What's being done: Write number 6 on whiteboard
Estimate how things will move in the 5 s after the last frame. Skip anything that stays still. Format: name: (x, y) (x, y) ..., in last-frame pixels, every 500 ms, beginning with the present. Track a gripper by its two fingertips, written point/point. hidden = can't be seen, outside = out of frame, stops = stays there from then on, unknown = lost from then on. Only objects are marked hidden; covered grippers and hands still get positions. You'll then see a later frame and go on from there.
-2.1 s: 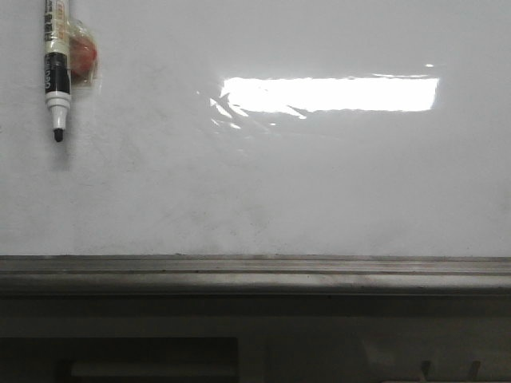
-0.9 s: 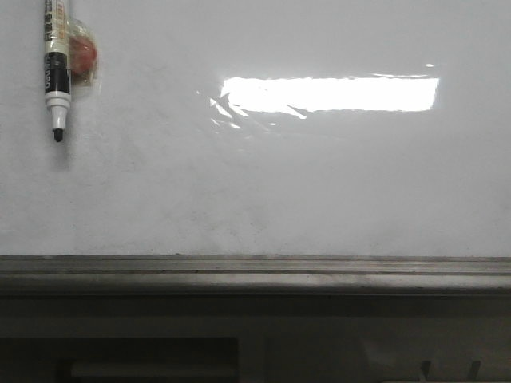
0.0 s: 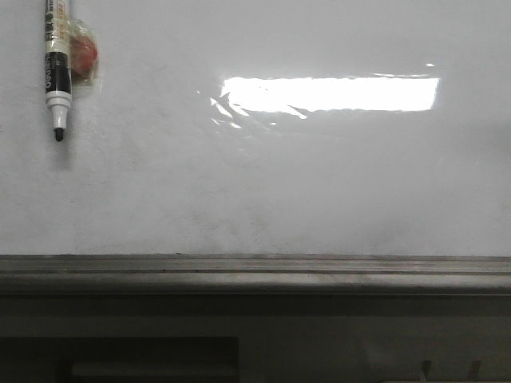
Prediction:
black whiteboard marker with taped red magnet: (62, 54) (62, 54) (63, 54) (53, 49) (52, 57) (62, 76) (75, 84) (81, 85) (95, 75) (160, 36) (222, 11)
left gripper: outside outside (64, 55)/(32, 92) (80, 69)/(48, 85) (58, 104)/(40, 102) (46, 154)/(32, 140) (58, 164)/(43, 148) (67, 160)/(51, 146) (69, 156)/(54, 142) outside outside
right gripper: outside outside outside outside outside outside (108, 0)/(147, 41) (108, 8)/(143, 42) (109, 19)/(139, 43) outside outside

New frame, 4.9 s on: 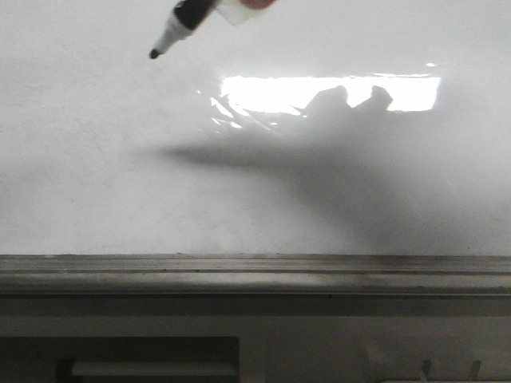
black whiteboard marker with taped red magnet: (212, 5) (262, 35) (312, 65) (332, 80) (307, 73) (276, 58) (240, 38) (234, 34) (224, 29) (135, 20) (55, 26)
left gripper: outside outside outside outside outside outside (166, 21)/(112, 20) (229, 75)/(178, 72) (221, 85)/(183, 77) (149, 50)/(121, 52) (77, 43)/(56, 55)
right gripper: outside outside outside (378, 47)/(399, 57) (355, 33)/(375, 45) outside outside outside outside outside (468, 42)/(491, 79)

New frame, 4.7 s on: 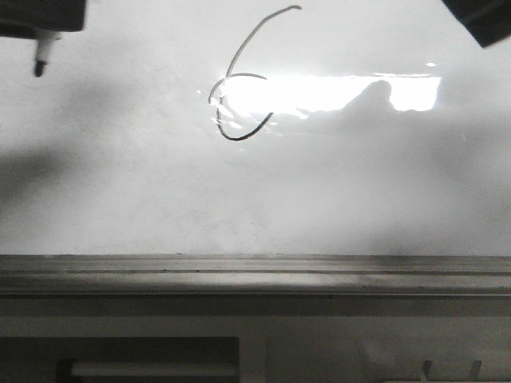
black whiteboard marker with taped red magnet: (53, 14) (56, 34) (93, 34) (97, 40) (93, 45) stops
left gripper: (83, 14)/(60, 26) (73, 62)/(53, 73) (109, 69)/(89, 76) (115, 78)/(93, 86) (115, 82)/(91, 89) (106, 33)/(20, 49) outside outside outside outside outside
right gripper: (454, 8)/(477, 38) (477, 65)/(500, 105) (483, 74)/(508, 115) (489, 82)/(509, 118) (489, 84)/(509, 119) (489, 84)/(509, 120) outside outside outside outside outside

